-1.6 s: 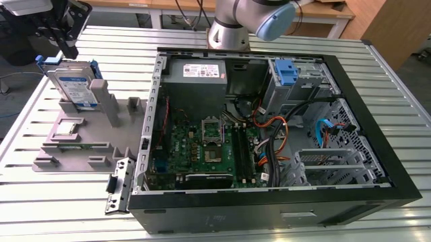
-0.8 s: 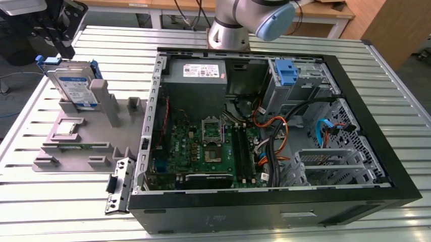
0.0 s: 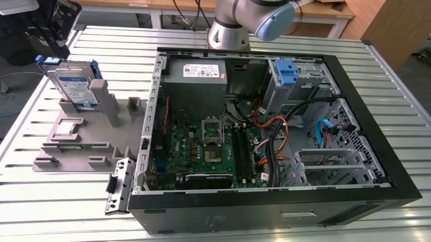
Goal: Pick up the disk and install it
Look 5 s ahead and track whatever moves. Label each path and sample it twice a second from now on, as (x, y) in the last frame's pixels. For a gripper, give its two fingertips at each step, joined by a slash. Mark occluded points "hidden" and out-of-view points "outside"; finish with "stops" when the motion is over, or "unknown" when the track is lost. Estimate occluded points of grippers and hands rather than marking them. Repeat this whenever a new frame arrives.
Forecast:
black robot gripper: (62, 57)/(67, 55) (59, 57)/(64, 55) (57, 57)/(62, 55) (55, 57)/(60, 55) (53, 57)/(58, 55) stops

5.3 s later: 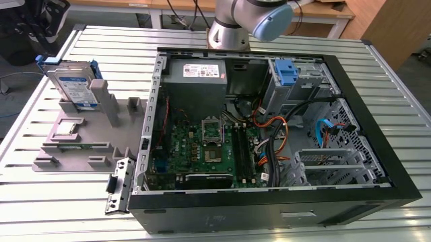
black robot gripper: (52, 54)/(57, 52) (53, 52)/(58, 50) (53, 51)/(58, 49) (53, 51)/(58, 49) (55, 50)/(60, 48) (57, 50)/(61, 48) (59, 49)/(63, 47) stops

